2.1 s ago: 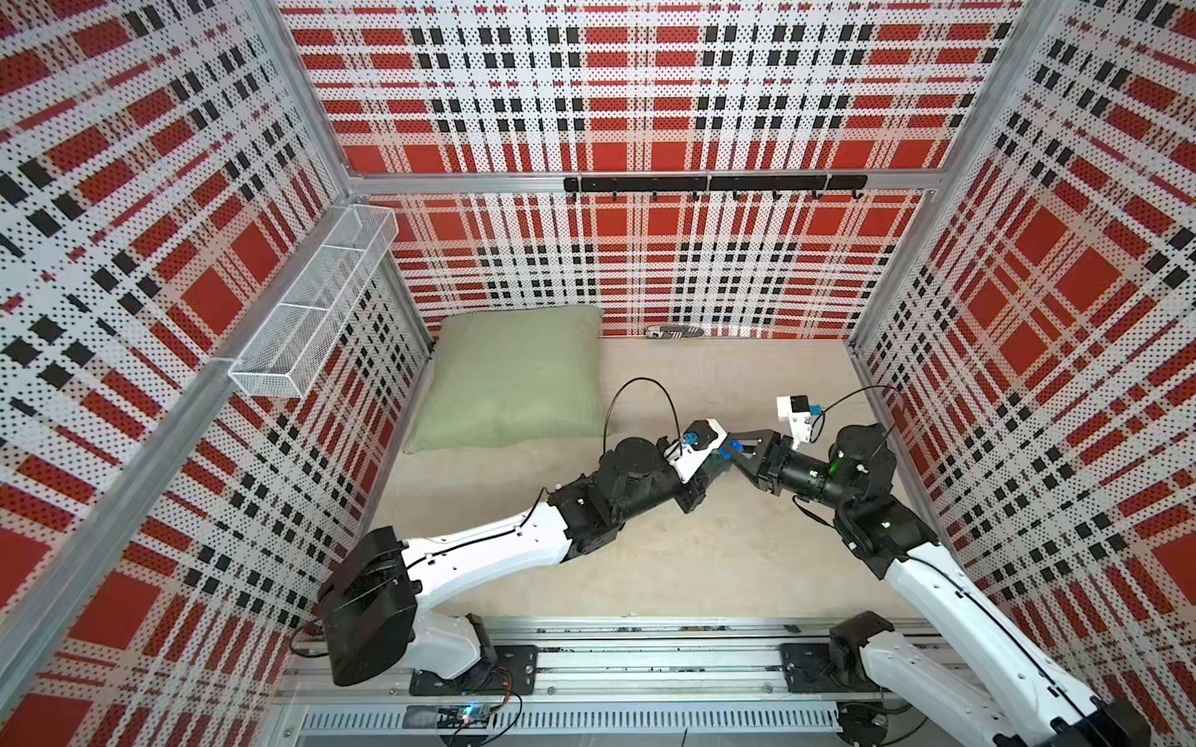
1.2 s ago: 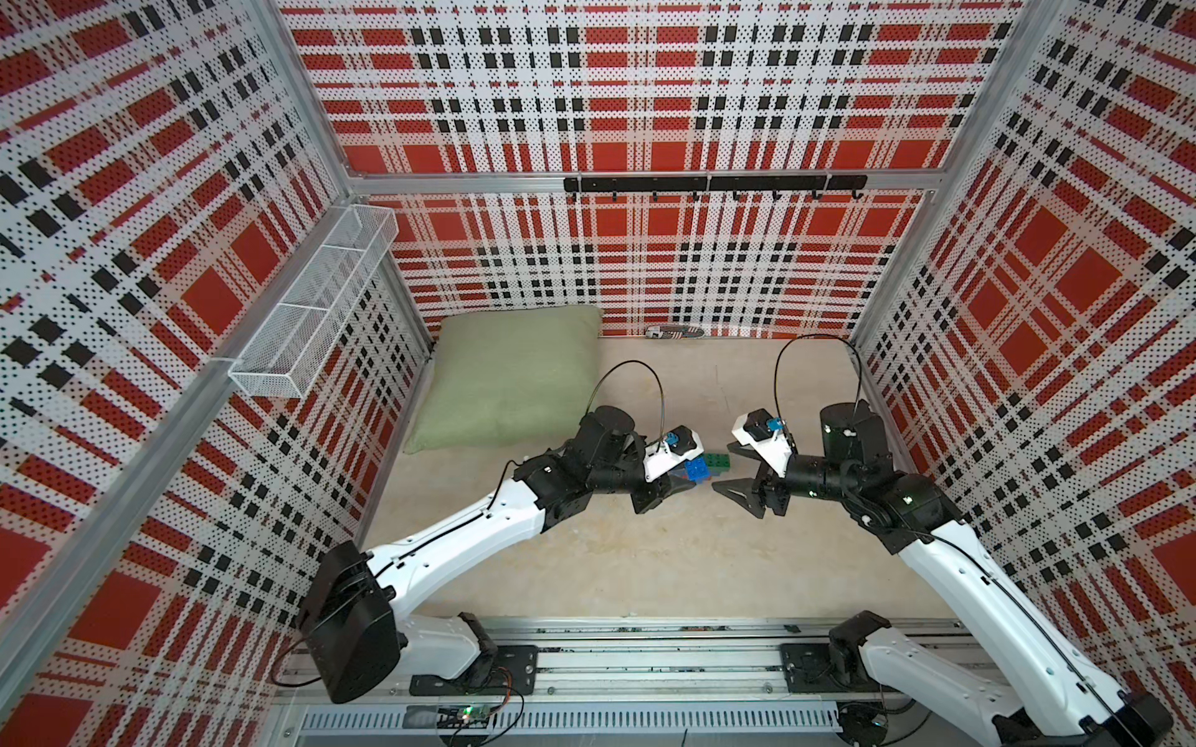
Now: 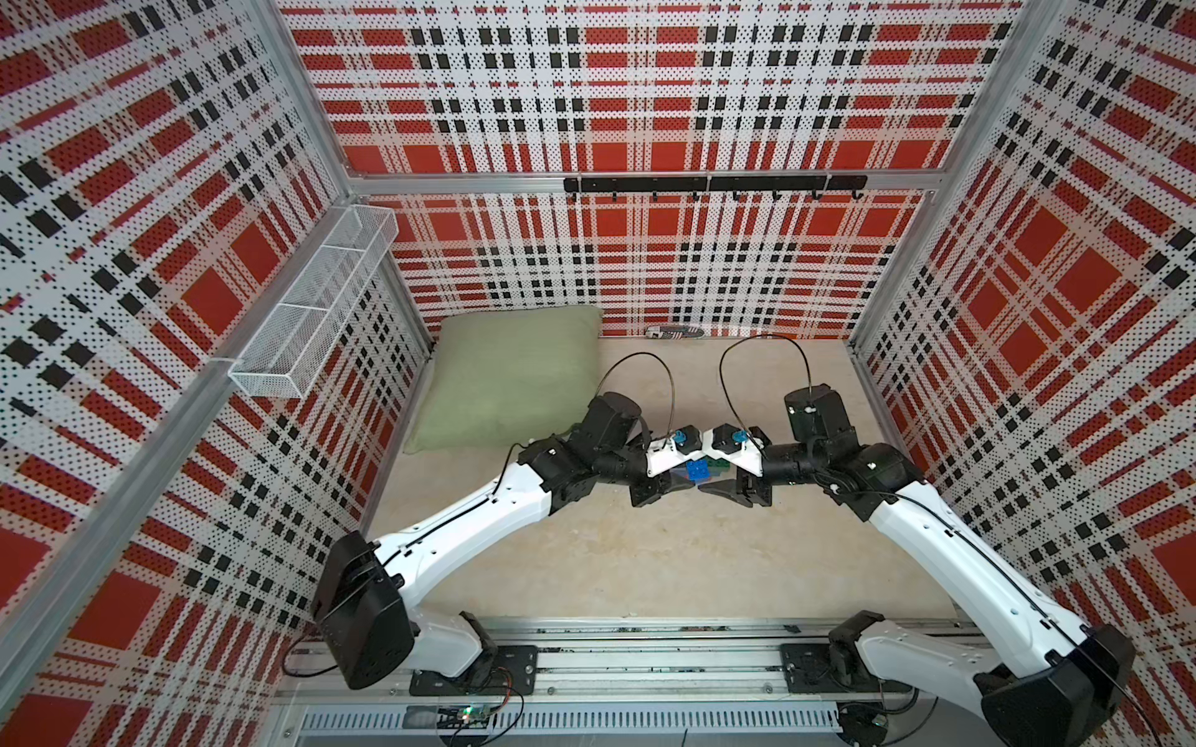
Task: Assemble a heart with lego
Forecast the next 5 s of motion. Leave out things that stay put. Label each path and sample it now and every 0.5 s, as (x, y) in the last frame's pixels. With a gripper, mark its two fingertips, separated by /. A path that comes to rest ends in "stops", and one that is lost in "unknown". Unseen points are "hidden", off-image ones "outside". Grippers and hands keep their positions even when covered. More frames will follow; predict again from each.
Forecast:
small blue lego brick: (697, 471) (695, 470) (692, 466) (690, 463) (690, 466) (710, 456) (714, 450) (713, 448) (714, 455) stops
robot's left gripper: (688, 466)/(692, 485) (685, 469)/(689, 488) (683, 458)/(688, 477) (683, 460)/(687, 480) (683, 461)/(687, 480) (665, 436)/(679, 467) (647, 446)/(668, 449) (673, 446)/(690, 445) stops
robot's right gripper: (700, 488)/(703, 453) (695, 484)/(697, 452) (698, 484)/(701, 449) (690, 479)/(693, 446) (692, 476)/(693, 455) (714, 464)/(718, 446) (716, 460)/(721, 446) (716, 457)/(720, 443) (717, 462)/(721, 449) stops

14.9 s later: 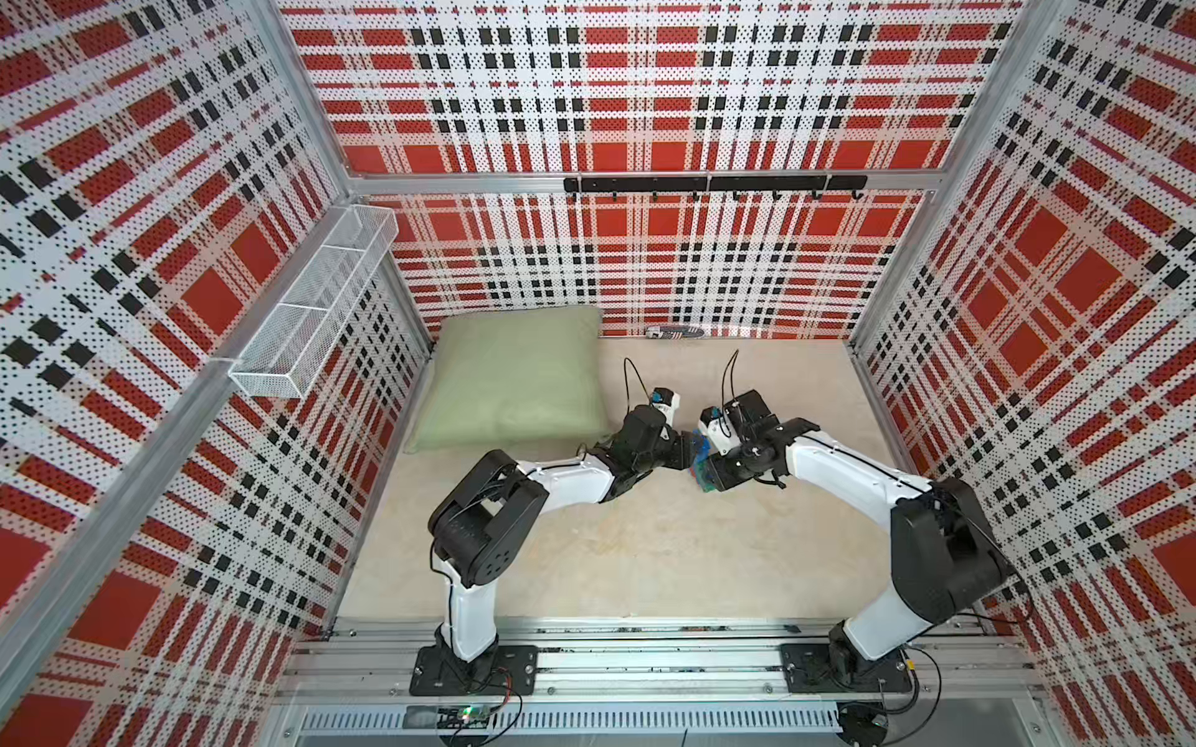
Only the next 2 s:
multicolored lego heart assembly: (705, 463) (693, 454) (693, 454) (687, 455) (666, 461)
small blue lego brick: hidden (693, 472) hidden (688, 473) (670, 480)
robot's left gripper: (678, 437)/(699, 440) (676, 438)/(697, 441) (631, 424)/(652, 423) (622, 426)/(643, 424) (613, 427)/(634, 425)
robot's right gripper: (704, 479)/(718, 473) (705, 488)/(726, 480) (680, 460)/(716, 459) (686, 435)/(703, 435) (676, 444)/(687, 448)

